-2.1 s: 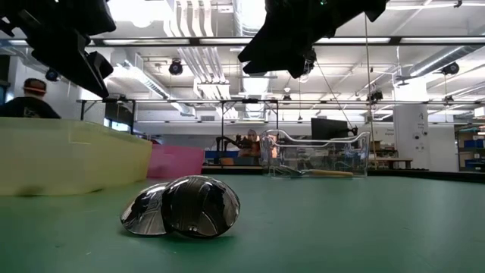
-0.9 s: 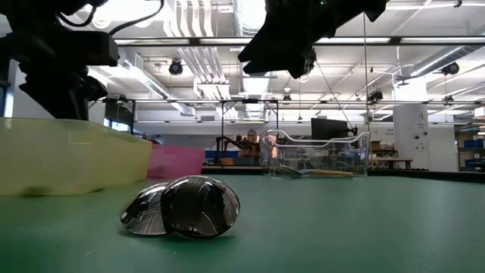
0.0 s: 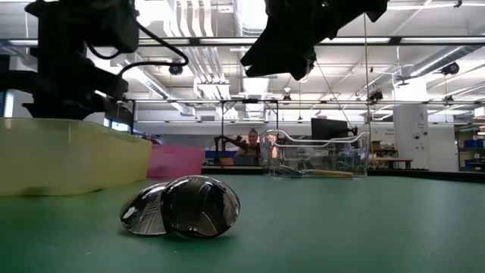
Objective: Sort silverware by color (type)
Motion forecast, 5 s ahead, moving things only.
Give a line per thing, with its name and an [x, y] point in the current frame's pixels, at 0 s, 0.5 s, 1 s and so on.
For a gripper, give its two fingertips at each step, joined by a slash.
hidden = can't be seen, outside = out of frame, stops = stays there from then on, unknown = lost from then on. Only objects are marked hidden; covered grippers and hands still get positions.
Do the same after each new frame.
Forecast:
robot's left gripper: [61, 154]/[61, 154] [63, 157]/[63, 157] [62, 169]/[62, 169] [64, 174]/[64, 174] [69, 175]/[69, 175] [75, 172]/[75, 172] [88, 172]/[88, 172] [100, 159]/[100, 159] [147, 82]/[147, 82] [169, 11]/[169, 11] [166, 3]/[166, 3]
robot's right gripper: [242, 65]/[246, 75] [242, 65]/[246, 75] [242, 65]/[246, 75] [242, 65]/[246, 75] [242, 65]/[246, 75] [242, 65]/[246, 75] [242, 65]/[246, 75] [242, 64]/[246, 75] [236, 43]/[243, 61] [214, 46]/[222, 61] [200, 105]/[212, 115]

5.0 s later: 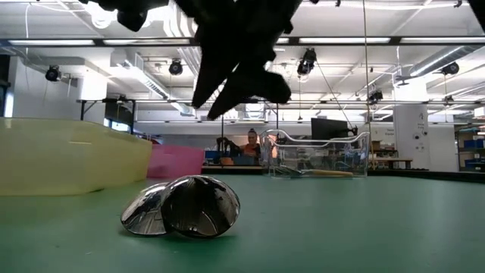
silver spoon: [201, 206] [201, 206] [201, 206] [201, 206] [204, 206] [239, 204] [277, 186] [312, 143] [320, 85] [318, 65] [314, 60]
silver spoon: [161, 209] [161, 209] [161, 209] [161, 209] [161, 209] [161, 209] [153, 209] [146, 209] stops
robot's left gripper: [166, 3]/[166, 3] outside outside outside outside outside outside [151, 18]/[150, 17] [181, 37]/[173, 33] [239, 64]/[235, 68] [264, 80]/[263, 88]
robot's right gripper: [200, 105]/[212, 115] [244, 152]/[260, 155] [194, 161]/[228, 170] [194, 186]/[231, 192] [205, 200]/[240, 203] [223, 202]/[239, 203] [236, 202]/[238, 202] [281, 147]/[282, 147] [295, 92]/[296, 92] [294, 77]/[295, 77] [291, 75]/[292, 76]

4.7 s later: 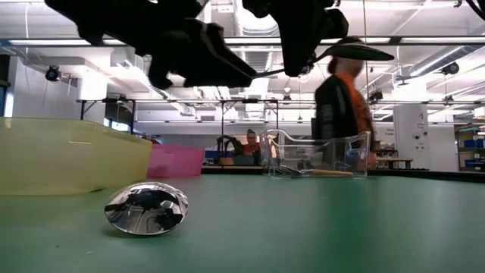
silver spoon: [318, 63] [311, 59] [284, 48] [278, 52] [222, 15] hidden hidden hidden hidden hidden [200, 119]
robot's left gripper: [253, 75]/[249, 82] [264, 81]/[263, 86] [258, 92]/[258, 92] [250, 75]/[250, 75] [207, 37]/[207, 37] outside outside outside outside outside outside
robot's right gripper: [292, 76]/[293, 77] [285, 73]/[286, 74] [272, 68]/[274, 69] [241, 30]/[252, 40] outside outside outside outside outside outside outside

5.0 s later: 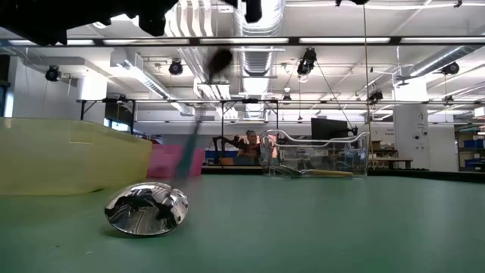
silver spoon: [200, 119] [229, 176] [229, 176] [229, 176] [229, 176] [229, 176] [229, 175] [233, 119] [193, 42] [177, 19] [170, 12]
robot's left gripper: outside [194, 15]/[184, 2] [219, 76]/[215, 72] [237, 142]/[236, 145] [246, 166]/[247, 171] [243, 172]/[243, 176] [240, 177]/[240, 177] [251, 124]/[251, 124] [217, 10]/[217, 10] outside outside
robot's right gripper: outside [209, 50]/[210, 50] [229, 53]/[229, 54] [243, 59]/[243, 59] [254, 70]/[254, 70] [256, 70]/[256, 70] [255, 70]/[256, 70] [265, 30]/[265, 31] outside [251, 9]/[252, 9] outside

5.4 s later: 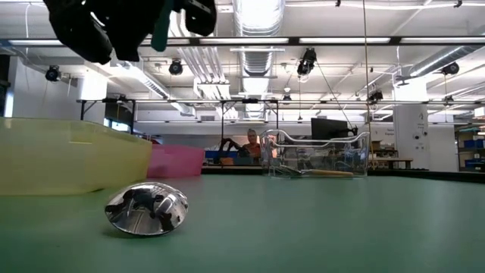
silver spoon: [167, 9] [182, 8] [192, 9] [195, 8] [232, 27] [277, 61] [280, 78] [274, 84] [263, 78] stops
robot's left gripper: outside outside outside outside [231, 5]/outside outside outside [226, 24]/[219, 16] [251, 56]/[248, 46] [271, 69]/[270, 58] [272, 64]/[272, 57]
robot's right gripper: outside outside outside outside outside [278, 36]/[278, 36] [285, 53]/[285, 54] [269, 46]/[269, 46] [264, 42]/[264, 42] stops

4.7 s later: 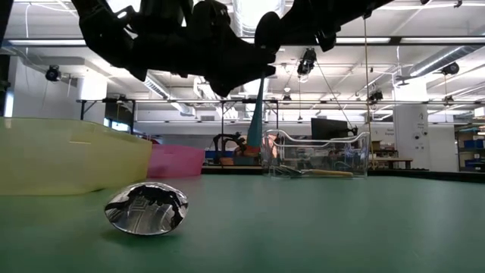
silver spoon: [262, 77] [262, 77] [263, 74] [213, 55] [163, 36] [124, 25] [105, 43] [93, 78] [84, 98] [78, 119] [78, 127]
robot's left gripper: [273, 68]/[272, 58] [272, 61]/[272, 60] [271, 59]/[271, 59] [246, 23]/[246, 23] outside [143, 9]/[143, 9] [132, 28]/[132, 28] [116, 74]/[116, 74] [105, 98]/[105, 98] [98, 121]/[98, 121] [93, 134]/[93, 134]
robot's right gripper: [263, 41]/[264, 42] [263, 42]/[264, 42] [262, 40]/[265, 44] [263, 28]/[270, 37] [263, 28]/[270, 37] [265, 35]/[271, 42] [258, 13]/[264, 17] [258, 23]/[264, 24] [257, 26]/[263, 26] [258, 28]/[264, 28] [259, 31]/[264, 31]

